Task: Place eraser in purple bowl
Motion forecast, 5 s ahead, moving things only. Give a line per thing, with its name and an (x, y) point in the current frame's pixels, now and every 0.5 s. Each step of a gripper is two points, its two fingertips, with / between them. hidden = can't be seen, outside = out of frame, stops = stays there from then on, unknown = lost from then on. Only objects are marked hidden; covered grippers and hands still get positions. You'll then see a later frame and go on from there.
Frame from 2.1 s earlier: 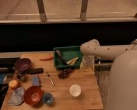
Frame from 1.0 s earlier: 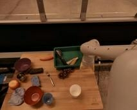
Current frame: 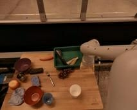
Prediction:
robot's right gripper: (81, 70)/(92, 70) (75, 69)/(86, 68) (62, 67)/(72, 63) (49, 70)/(58, 63) (49, 70)/(58, 63) (45, 69)/(54, 61) (37, 66)/(44, 58) (34, 66)/(41, 58) (32, 72)/(39, 64) (31, 73)/(37, 66) (31, 74)/(37, 67)

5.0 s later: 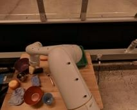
black eraser: (36, 71) (36, 71) (37, 70) (39, 66) (41, 62) (38, 58) (34, 55) (26, 55) (21, 56) (19, 59) (19, 59)
robot's right gripper: (31, 74)/(37, 67) (31, 75)/(36, 69) (34, 72)/(34, 71) (37, 67)/(37, 67) (39, 61)/(40, 60) (36, 56)/(36, 56) (32, 53)/(33, 53) (25, 53)/(25, 52) (18, 56)/(18, 55) (16, 59)/(17, 58) (16, 59)/(17, 58)

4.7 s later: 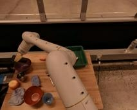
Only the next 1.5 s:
robot's right gripper: (17, 59)/(17, 58) (16, 59)/(17, 58) (16, 59)/(17, 58) (15, 62)/(18, 55)

